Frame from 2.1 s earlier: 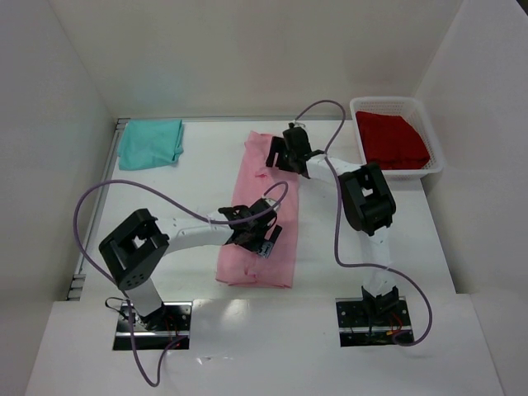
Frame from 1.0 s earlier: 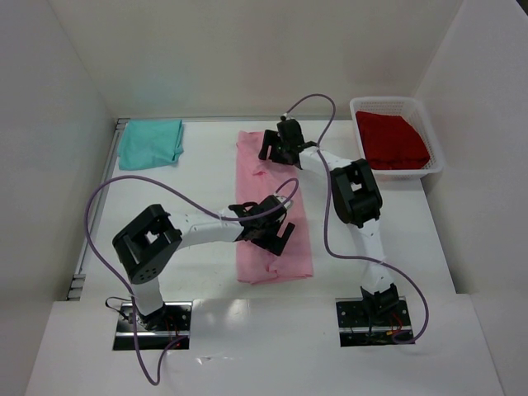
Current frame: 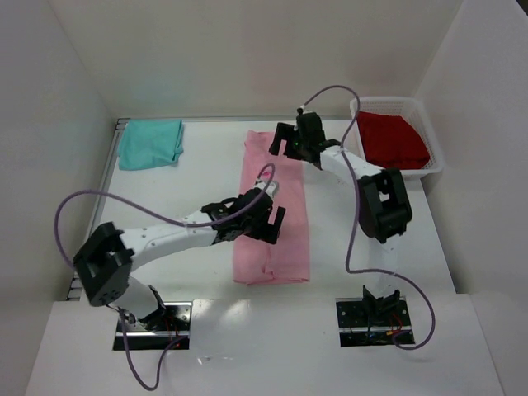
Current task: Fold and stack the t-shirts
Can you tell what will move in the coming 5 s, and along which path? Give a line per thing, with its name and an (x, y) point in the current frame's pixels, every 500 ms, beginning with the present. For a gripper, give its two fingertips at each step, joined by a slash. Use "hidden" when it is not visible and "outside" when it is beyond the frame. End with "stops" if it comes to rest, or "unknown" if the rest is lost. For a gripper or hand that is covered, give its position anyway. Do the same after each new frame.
robot's left gripper: (253, 226)/(278, 235) (231, 228)/(256, 232) (231, 246)/(256, 248) (232, 245)/(258, 247) (233, 248)/(258, 248) (228, 264)/(253, 263) (226, 276)/(251, 275) (229, 275)/(254, 275) (231, 275)/(253, 275) (230, 275)/(254, 274) (229, 275)/(249, 275)
robot's right gripper: (271, 150)/(293, 154) (298, 174)/(320, 181) (304, 222)/(324, 233) (293, 239)/(316, 248) (295, 246)/(317, 256) (290, 263)/(312, 270) (290, 264)/(309, 271) (286, 276)/(305, 282) (288, 276)/(305, 283) (289, 274)/(307, 281) (296, 273)/(306, 278)

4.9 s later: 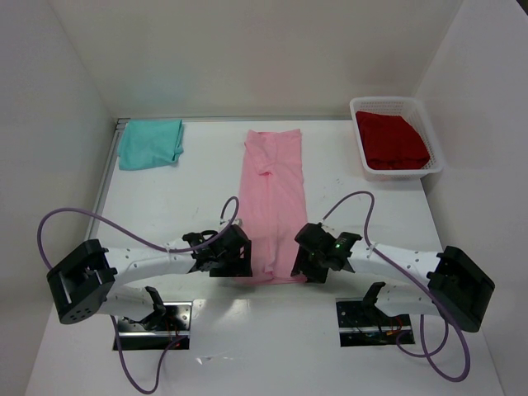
pink t-shirt: (272, 211) (272, 211) (272, 210) (273, 196) (275, 184) (274, 177) (275, 172) stops
robot's left gripper: (228, 275)/(251, 275) (232, 275)/(244, 275) (240, 275)/(240, 275) (248, 239)/(248, 239) (247, 197)/(247, 197) (246, 177)/(246, 177) (247, 164)/(247, 164) (235, 167)/(255, 166) (233, 158)/(251, 157) (260, 181)/(263, 181) (261, 168)/(266, 167)
robot's right gripper: (293, 274)/(306, 280) (300, 273)/(303, 274) (301, 271)/(301, 271) (294, 237)/(294, 237) (309, 188)/(309, 188) (293, 176)/(293, 176) (301, 156)/(301, 156) (292, 159)/(305, 165) (303, 145)/(304, 145) (294, 163)/(294, 163) (292, 166)/(292, 166)

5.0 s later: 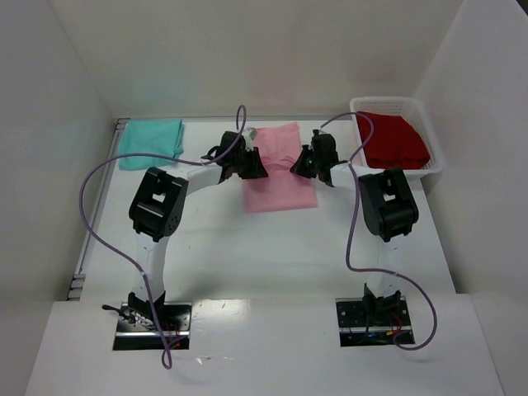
pink t-shirt: (276, 169) (276, 169) (276, 169) (276, 169) (276, 169) (276, 169) (276, 169) (276, 170) (274, 174) (267, 191) (261, 193)
robot's left gripper: (263, 175)/(267, 175) (256, 161)/(261, 160) (242, 147)/(258, 147) (238, 179)/(258, 179) (236, 205)/(257, 205) (239, 208)/(259, 207) (242, 208)/(259, 206) (251, 209)/(251, 209) (249, 216)/(249, 216) (236, 206)/(236, 206) (226, 176)/(226, 176)
robot's right gripper: (291, 170)/(291, 170) (296, 152)/(297, 152) (303, 140)/(307, 142) (307, 164)/(315, 168) (306, 188)/(320, 194) (308, 201)/(319, 206) (309, 205)/(314, 207) (308, 205)/(308, 205) (302, 202)/(302, 202) (305, 197)/(305, 197) (291, 163)/(291, 163)

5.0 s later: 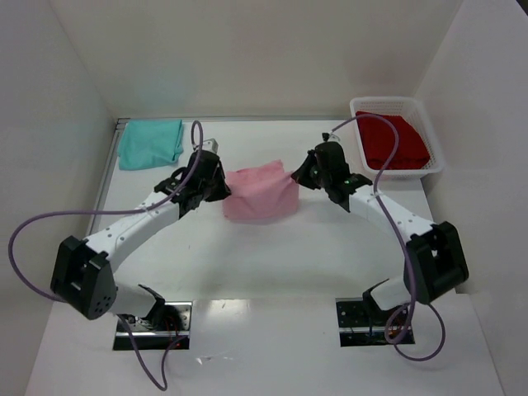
pink t-shirt: (261, 193) (257, 177) (257, 177) (256, 170) (255, 167) (253, 155) stops
robot's left gripper: (228, 190)/(228, 190) (231, 159)/(231, 159) (229, 159)/(229, 159) (228, 152)/(228, 152) (228, 146)/(228, 146) (221, 133)/(221, 133) (215, 136)/(224, 131) (209, 138)/(228, 133) (219, 172)/(239, 168) (214, 169)/(233, 165) (220, 167)/(231, 165)
robot's right gripper: (294, 175)/(294, 175) (288, 155)/(288, 155) (290, 156)/(290, 156) (287, 149)/(287, 149) (286, 145)/(286, 145) (287, 133)/(287, 133) (282, 133)/(285, 135) (286, 139)/(300, 145) (285, 161)/(298, 165) (277, 165)/(290, 169) (277, 168)/(283, 170)

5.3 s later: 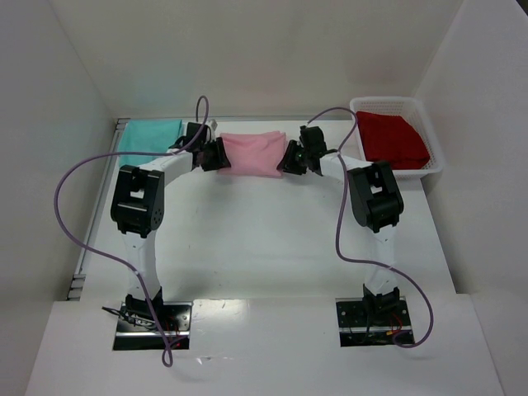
pink t-shirt: (252, 154) (252, 159) (252, 171) (254, 193) (256, 204) (257, 205) (257, 205) (257, 205) (256, 205) (251, 200) (246, 192)
robot's left gripper: (221, 167)/(230, 165) (228, 170)/(228, 170) (233, 185)/(233, 185) (231, 211)/(231, 211) (215, 194)/(239, 191) (221, 187)/(242, 184) (213, 186)/(234, 183) (217, 196)/(233, 194) (224, 193)/(225, 193) (219, 182)/(219, 182) (211, 176)/(211, 176)
robot's right gripper: (277, 168)/(283, 170) (278, 170)/(278, 170) (284, 185)/(284, 185) (290, 197)/(290, 197) (284, 181)/(299, 186) (276, 177)/(287, 181) (270, 168)/(285, 171) (275, 172)/(280, 174) (275, 171)/(275, 171) (273, 162)/(273, 162) (268, 148)/(268, 148)

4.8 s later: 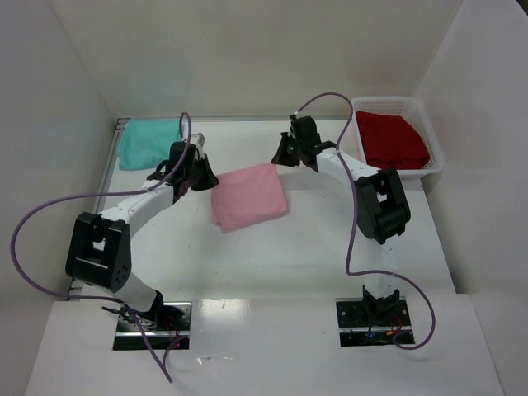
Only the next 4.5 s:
pink t-shirt: (248, 196) (241, 185) (232, 187) (231, 187) (231, 187) (231, 187) (231, 187) (230, 187) (231, 184) (233, 182)
robot's left gripper: (218, 181)/(218, 181) (208, 173)/(208, 173) (200, 179)/(204, 177) (184, 174)/(203, 164) (186, 177)/(202, 170) (193, 179)/(202, 175) (193, 180)/(197, 177) (188, 176)/(196, 171) (176, 176)/(195, 166) (191, 167)/(209, 161)
robot's right gripper: (272, 162)/(272, 162) (264, 139)/(264, 139) (256, 143)/(257, 144) (249, 149)/(260, 151) (247, 153)/(257, 155) (244, 157)/(249, 157) (248, 159)/(248, 159) (252, 162)/(252, 162) (261, 155)/(261, 155) (264, 144)/(271, 145)

